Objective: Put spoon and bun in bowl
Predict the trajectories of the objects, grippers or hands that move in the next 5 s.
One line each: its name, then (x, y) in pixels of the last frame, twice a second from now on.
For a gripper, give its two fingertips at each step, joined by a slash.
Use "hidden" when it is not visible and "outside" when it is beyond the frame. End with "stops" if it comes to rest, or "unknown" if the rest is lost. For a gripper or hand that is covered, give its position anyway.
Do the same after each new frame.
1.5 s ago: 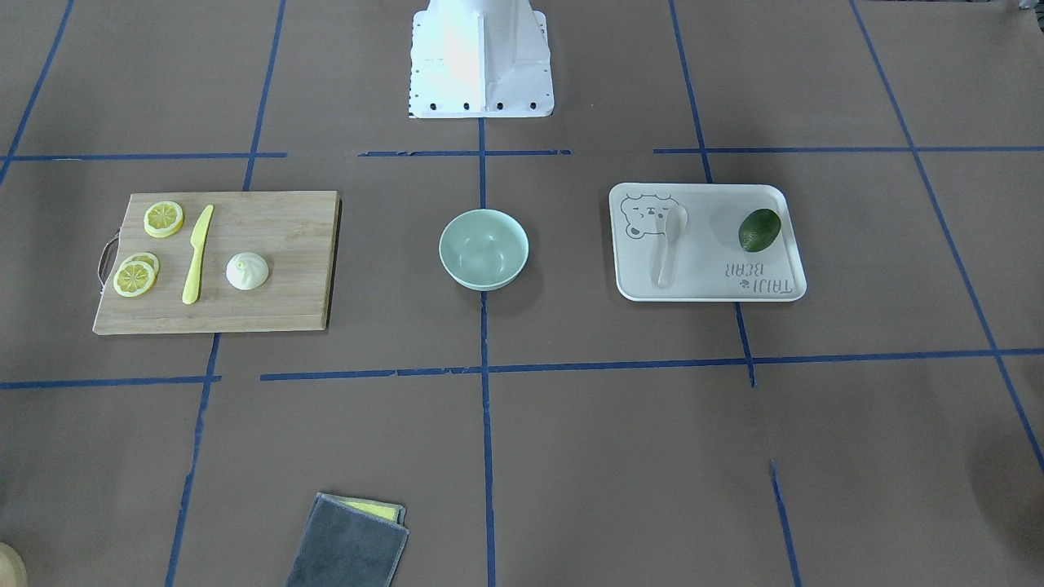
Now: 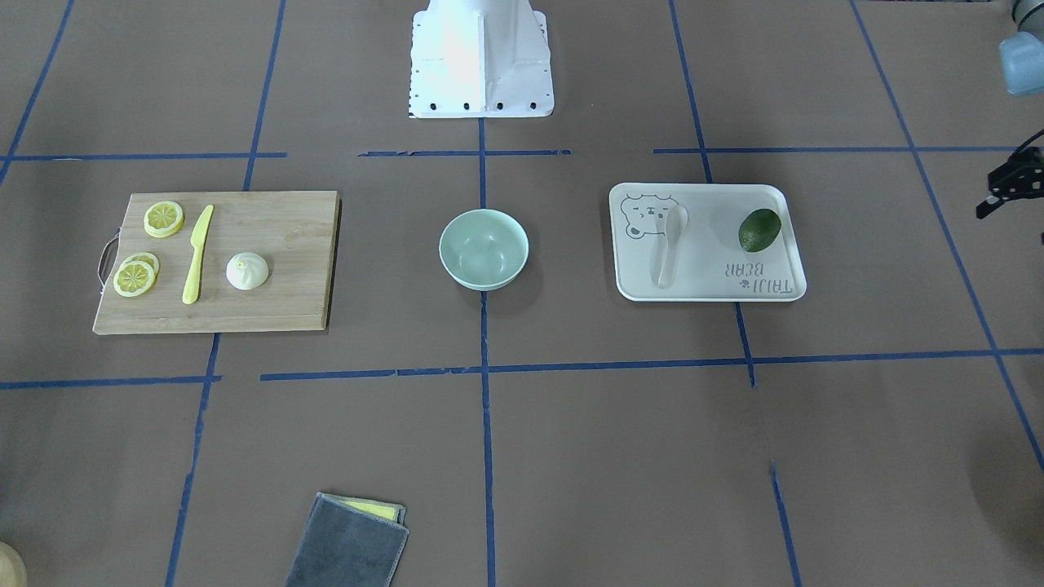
white spoon: (670, 243) (670, 243) (670, 243) (670, 243) (670, 243) hidden hidden hidden (515, 227) (501, 254) (498, 265)
robot's left gripper: outside/(985, 214) (877, 261)/(824, 230) (767, 264)/(715, 240) (706, 261)/(658, 239) (690, 264)/(654, 248) (675, 260)/(659, 253) (639, 255)/(630, 252) (565, 245)/(555, 246) (522, 239)/(513, 242) (510, 252)/(501, 254) (522, 254)/(499, 259)
robot's right gripper: outside outside outside outside outside outside outside outside outside outside (59, 241)/outside

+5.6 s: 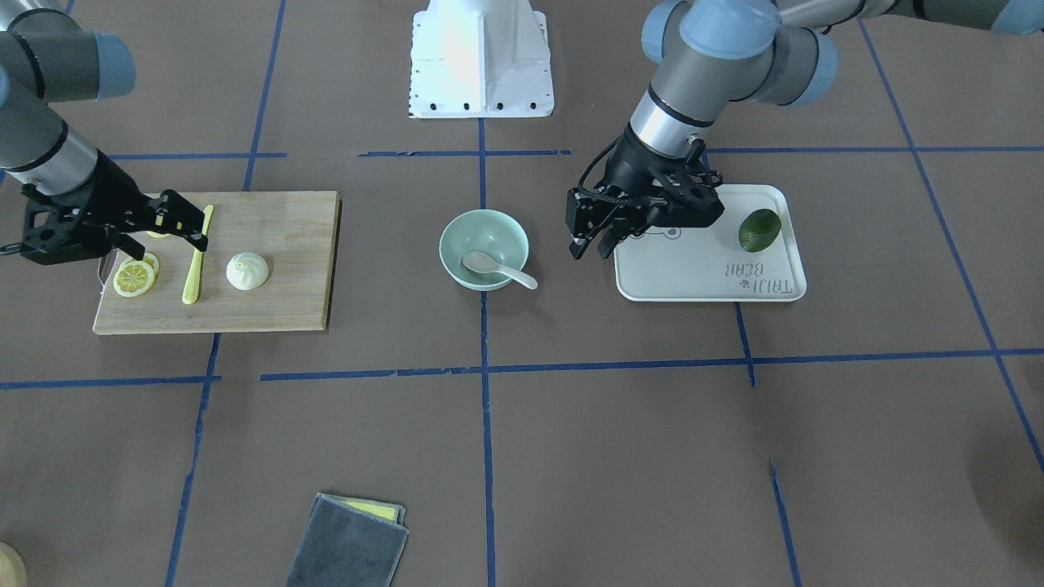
round white bun: (246, 271) (246, 271) (245, 272) (270, 267) (356, 251) (442, 234) (466, 236) (478, 241) (491, 246) stops
robot's left gripper: (601, 255)/(575, 256) (638, 246)/(610, 244) (641, 246)/(612, 243) (641, 246)/(612, 243) (692, 246)/(662, 243) (835, 241)/(802, 236) (874, 242)/(838, 236) (881, 244)/(841, 237) (984, 233)/(911, 217) outside/(1027, 208) outside
robot's right gripper: (204, 247)/(146, 255) (266, 254)/(210, 256) (276, 267)/(223, 267) (268, 275)/(232, 275) (322, 279)/(291, 279) (461, 238)/(430, 238) (495, 236)/(461, 234) (497, 241)/(445, 238) (381, 254)/(327, 250) (158, 267)/(97, 269) outside

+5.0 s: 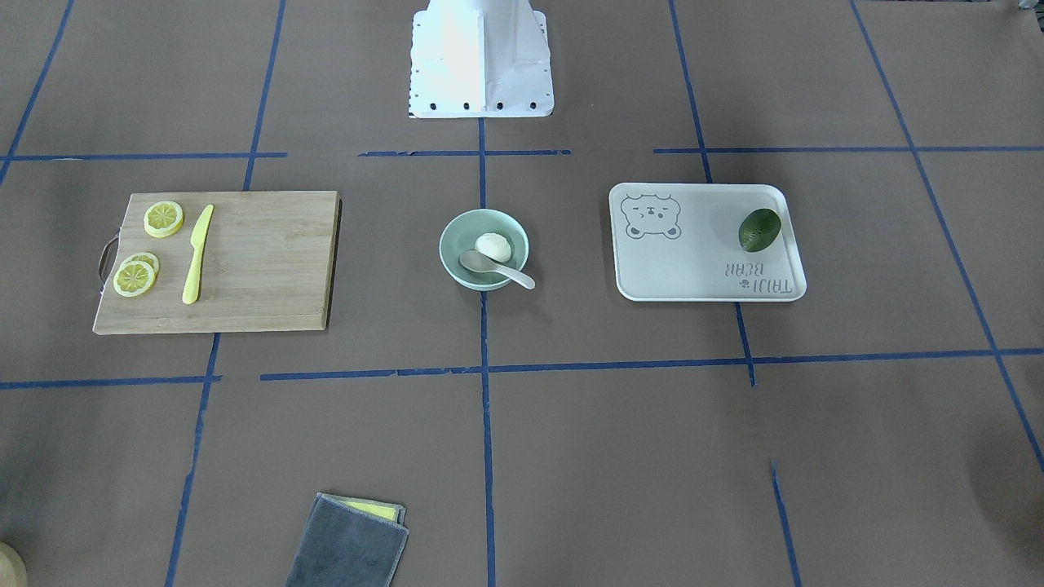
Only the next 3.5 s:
robot's left gripper: outside outside outside outside outside/(1042, 163) outside stops

